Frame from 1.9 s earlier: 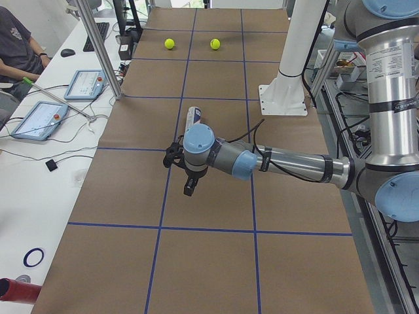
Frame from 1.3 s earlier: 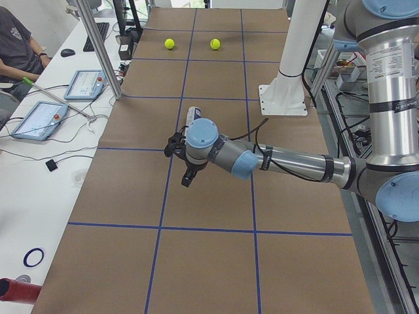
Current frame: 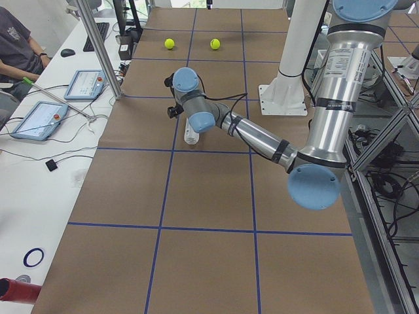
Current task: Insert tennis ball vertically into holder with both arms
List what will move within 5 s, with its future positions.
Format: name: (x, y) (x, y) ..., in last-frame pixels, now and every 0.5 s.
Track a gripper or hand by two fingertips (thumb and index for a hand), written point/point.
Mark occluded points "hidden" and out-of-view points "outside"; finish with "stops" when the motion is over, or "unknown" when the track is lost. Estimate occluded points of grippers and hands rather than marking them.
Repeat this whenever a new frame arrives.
robot's left gripper: (177, 115)/(195, 108) (186, 92)/(202, 88) (187, 90)/(203, 90) (185, 95)/(201, 96) (188, 99)/(204, 101) (189, 103)/(204, 105) (188, 106)/(202, 109) (186, 108)/(201, 112) (186, 110)/(201, 114) stops

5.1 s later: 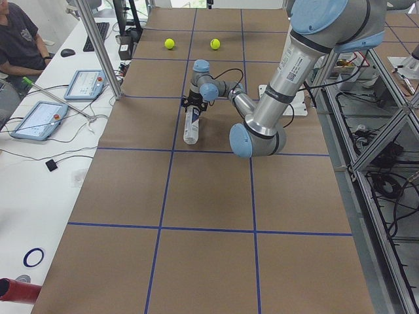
clear tennis ball can: (192, 124) (192, 112) (193, 101) (194, 91) (196, 81) (198, 79) (202, 80) (205, 81) stops
robot's left gripper: (186, 112)/(199, 115) (187, 103)/(199, 106) (185, 75)/(198, 76) (185, 60)/(197, 58) (186, 61)/(198, 59) (193, 64)/(205, 61) (197, 67)/(209, 64) stops
robot's right gripper: (211, 10)/(212, 6) (211, 10)/(212, 6) (210, 9)/(211, 5) (209, 8)/(210, 4) (208, 8)/(208, 4) (207, 9)/(206, 6) (207, 15)/(206, 11) (212, 32)/(212, 27) (215, 40)/(215, 33) (216, 44)/(215, 37) (216, 47)/(215, 40)

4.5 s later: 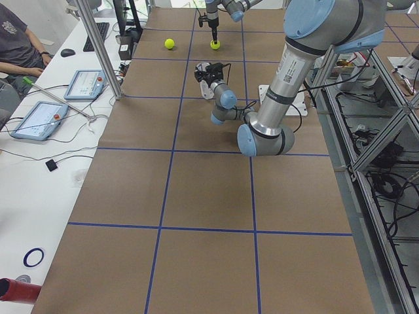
yellow tennis ball: (215, 44) (215, 44) (214, 44) (210, 42) (205, 40) (202, 41) (203, 43) (204, 49) (206, 56) (207, 59) (207, 61)
hand on the right: (45, 64)/(50, 65) (45, 64)/(50, 65) (45, 64)/(50, 64) (45, 61)/(50, 62) (51, 52)/(56, 53) (52, 45)/(57, 46) (43, 41)/(48, 43) stops
robot's right gripper: (216, 44)/(215, 37) (216, 47)/(215, 40) (215, 47)/(215, 42) (211, 44)/(211, 40) (204, 43)/(205, 40) (200, 41)/(203, 39) (202, 42)/(205, 42) (204, 52)/(207, 52) (205, 57)/(209, 56) (206, 61)/(209, 60) (206, 64)/(210, 62)

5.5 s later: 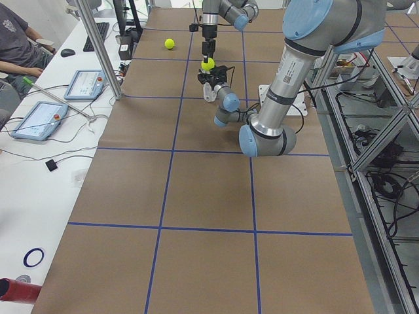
yellow tennis ball: (208, 64) (208, 74) (208, 84) (209, 94) stops
robot's right gripper: (206, 64)/(210, 62) (206, 63)/(211, 61) (206, 61)/(211, 59) (202, 51)/(207, 48) (197, 41)/(202, 39) (190, 37)/(195, 34) (182, 34)/(186, 30) (172, 37)/(176, 30) (170, 43)/(173, 35) (170, 47)/(172, 39) (168, 47)/(170, 41)

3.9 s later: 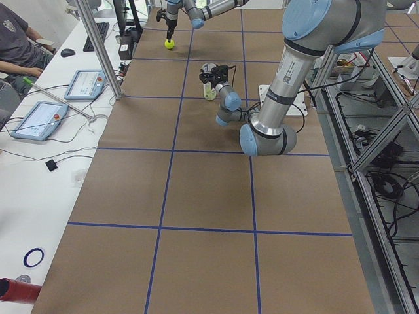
yellow tennis ball: (170, 44) (168, 43) (167, 42) (168, 40) (180, 38) (192, 41) (203, 50) (206, 56) (207, 65) (208, 75) (209, 84)
robot's right gripper: (170, 42)/(173, 34) (170, 47)/(172, 38) (169, 47)/(171, 41) (167, 44)/(169, 38) (177, 39)/(180, 34) (193, 44)/(198, 41) (202, 52)/(207, 50) (205, 59)/(210, 56) (205, 62)/(209, 59) stops

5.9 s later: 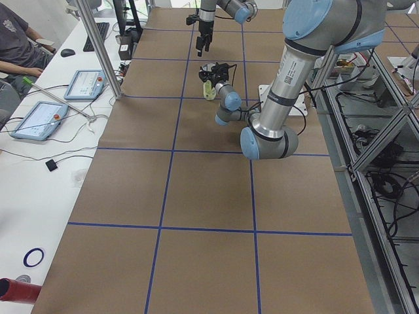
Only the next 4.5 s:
robot's left gripper: (201, 68)/(216, 64) (193, 76)/(207, 70) (172, 97)/(183, 89) (152, 122)/(161, 113) (131, 148)/(140, 138) (134, 165)/(141, 149) (150, 179)/(153, 160) (169, 187)/(168, 167) (181, 195)/(179, 175) (178, 212)/(182, 190)
robot's right gripper: (200, 57)/(206, 52) (195, 50)/(200, 45) (189, 42)/(193, 36) (184, 34)/(187, 26) (183, 31)/(185, 24) (181, 27)/(184, 20) (184, 20)/(186, 14) (189, 15)/(190, 10) (195, 13)/(196, 7) (196, 12)/(197, 7)

